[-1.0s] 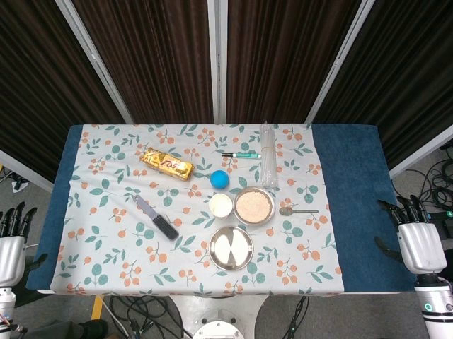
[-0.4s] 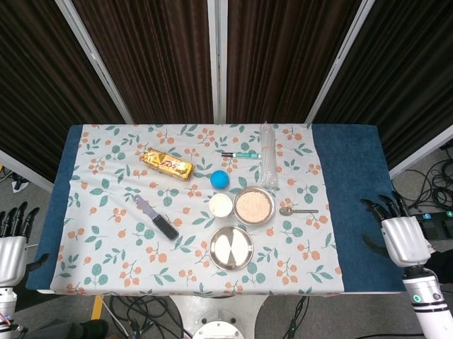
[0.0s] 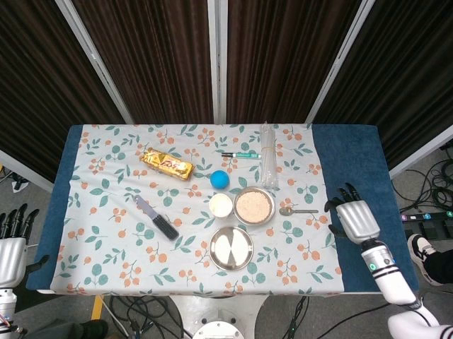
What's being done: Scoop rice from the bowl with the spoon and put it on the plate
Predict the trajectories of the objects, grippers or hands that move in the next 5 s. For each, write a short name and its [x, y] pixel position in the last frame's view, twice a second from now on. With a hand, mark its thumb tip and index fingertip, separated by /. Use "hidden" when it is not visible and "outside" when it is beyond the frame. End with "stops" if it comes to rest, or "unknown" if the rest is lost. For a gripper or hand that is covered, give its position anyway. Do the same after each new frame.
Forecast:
metal spoon: [297, 211] [297, 211] [297, 211] [297, 211] [296, 211] [290, 210] [277, 206] [262, 203] [258, 202] [259, 200] [268, 195]
right robot hand: [329, 226]/[326, 210] [312, 216]/[308, 205] [305, 215]/[302, 208] [304, 215]/[302, 209] [304, 214]/[302, 210] [298, 212]/[296, 208] [283, 206]/[280, 202] [267, 201]/[264, 198] [262, 198]/[258, 195] [265, 197]/[261, 194] [276, 194]/[272, 190]

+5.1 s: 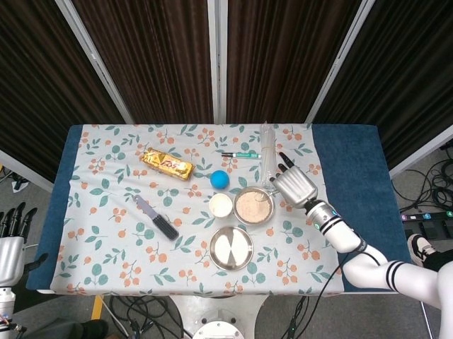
metal spoon: [270, 194] [245, 195] [227, 196] [228, 191] [227, 190] [228, 191] [229, 204] [229, 240] [230, 247] stops
right robot hand: [278, 194]/[275, 189] [253, 193]/[249, 189] [233, 191]/[227, 189] [231, 184]/[226, 186] [231, 184]/[225, 185] [232, 185]/[226, 186] [233, 200]/[227, 198] [232, 236]/[227, 230] [226, 244]/[227, 238] [229, 240]/[224, 230] [320, 226]/[310, 196]

